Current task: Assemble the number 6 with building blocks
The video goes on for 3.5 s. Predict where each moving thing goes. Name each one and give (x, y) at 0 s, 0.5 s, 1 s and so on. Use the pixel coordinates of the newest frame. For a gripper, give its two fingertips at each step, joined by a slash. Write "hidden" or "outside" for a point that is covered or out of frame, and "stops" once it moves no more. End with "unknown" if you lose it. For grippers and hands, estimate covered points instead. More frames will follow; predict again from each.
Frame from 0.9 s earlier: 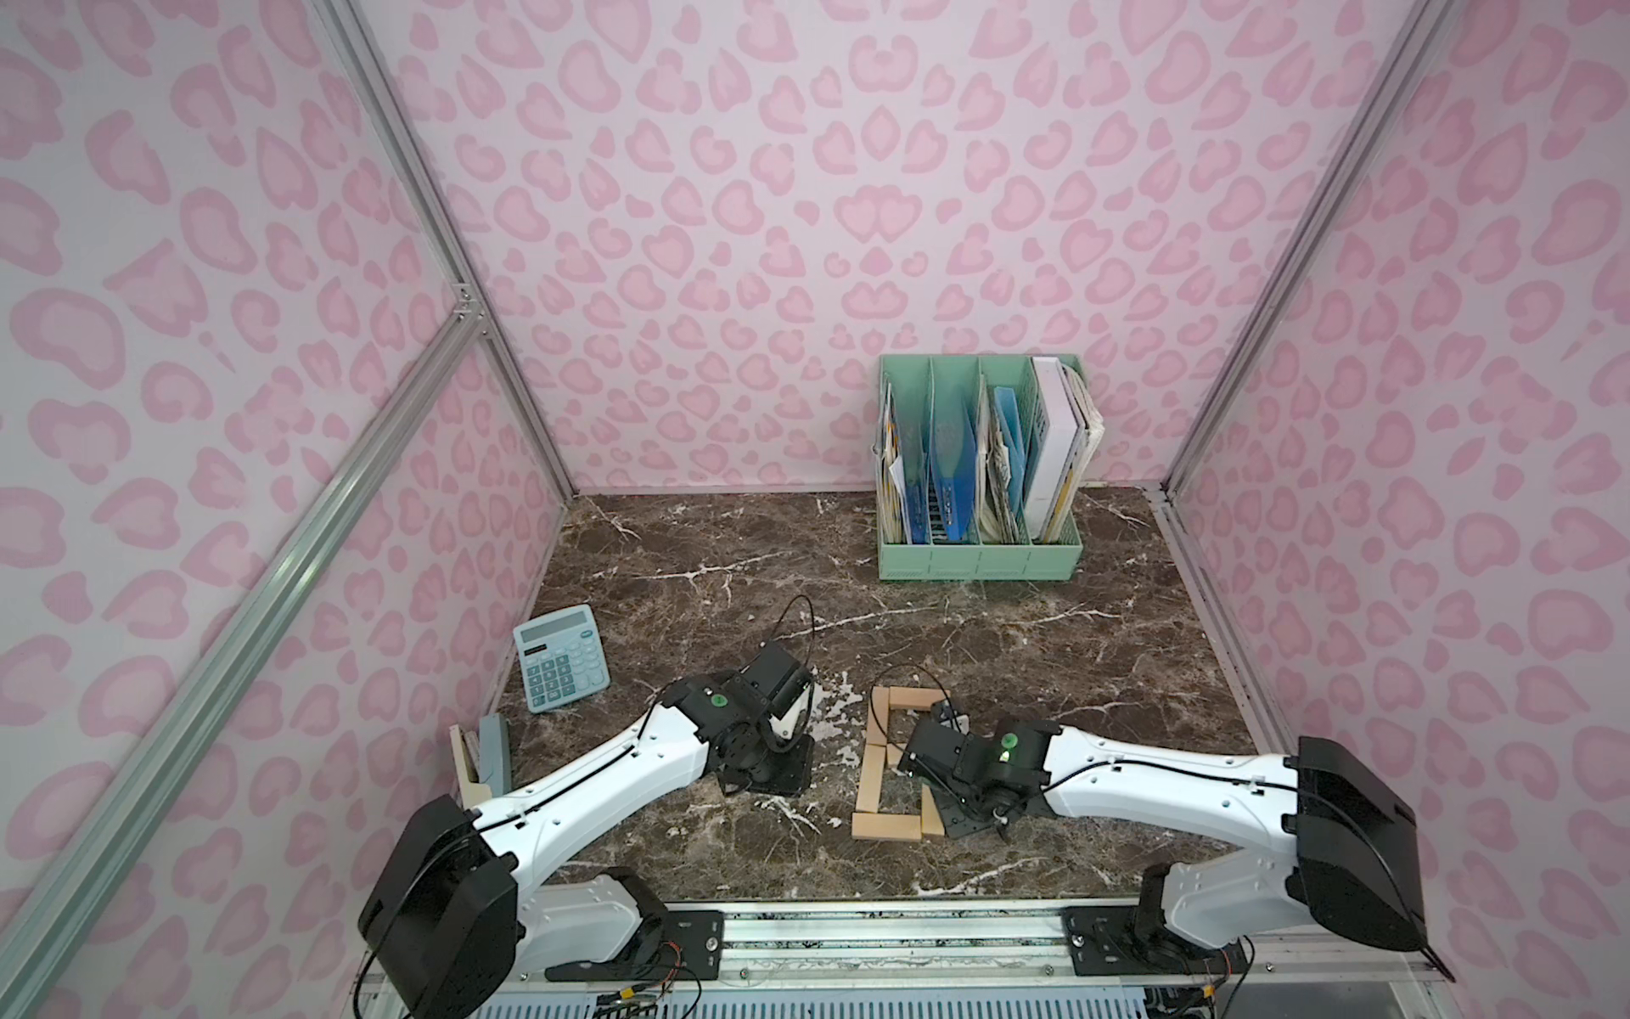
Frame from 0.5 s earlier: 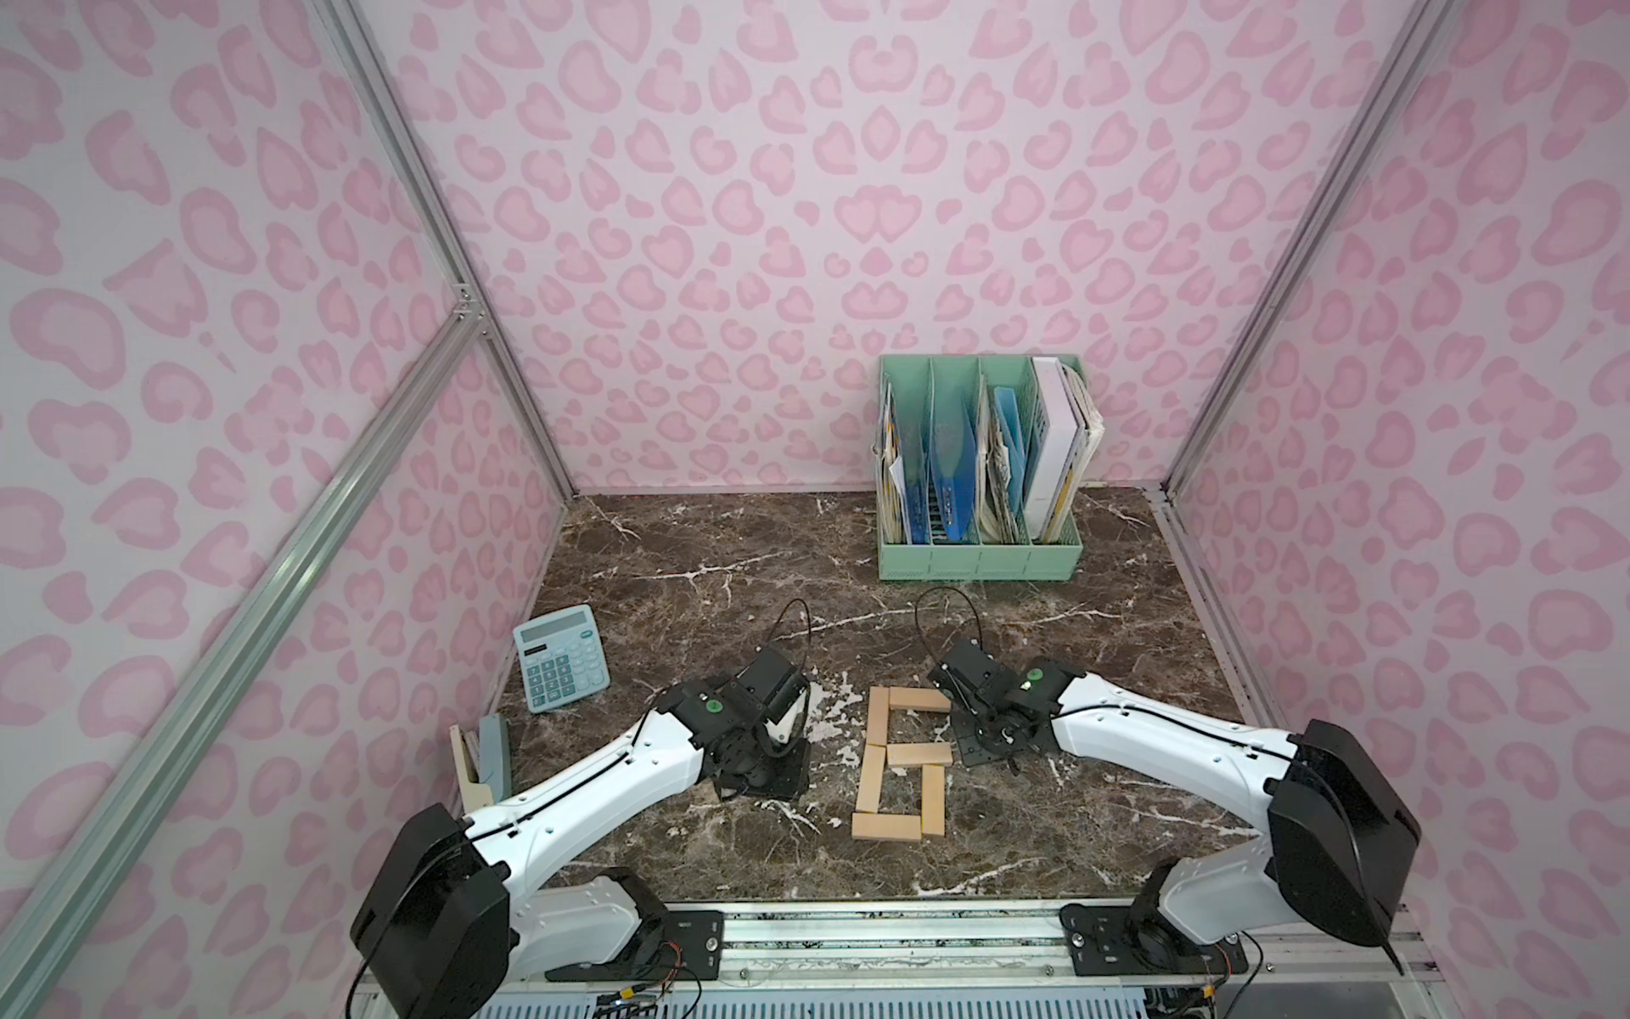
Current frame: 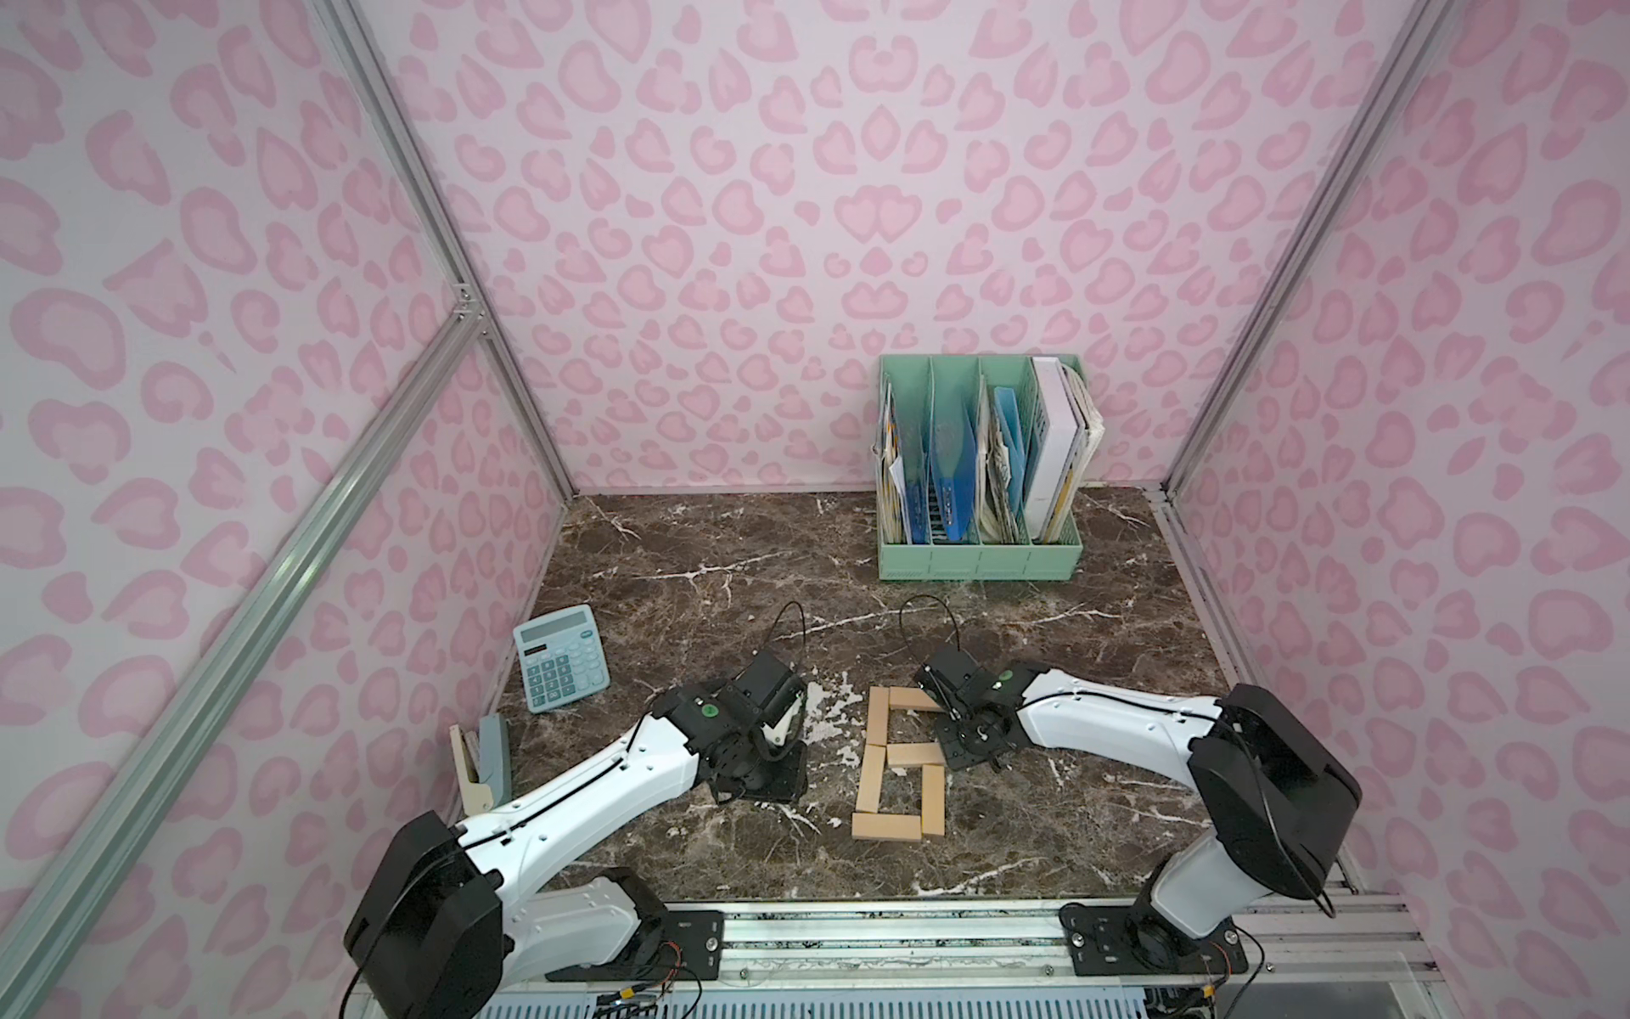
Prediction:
robot's left gripper: (779, 787)/(806, 789) (773, 788)/(808, 791) (772, 789)/(807, 792) (776, 778)/(812, 781) (637, 585)/(708, 571) (611, 648)/(672, 637) (630, 626)/(691, 620) (630, 628)/(691, 623)
robot's right gripper: (962, 744)/(963, 743) (949, 750)/(950, 749) (950, 757)/(951, 757) (959, 698)/(983, 695) (1092, 528)/(1164, 547) (1069, 634)/(1131, 641) (1079, 618)/(1144, 621) (1077, 617)/(1142, 621)

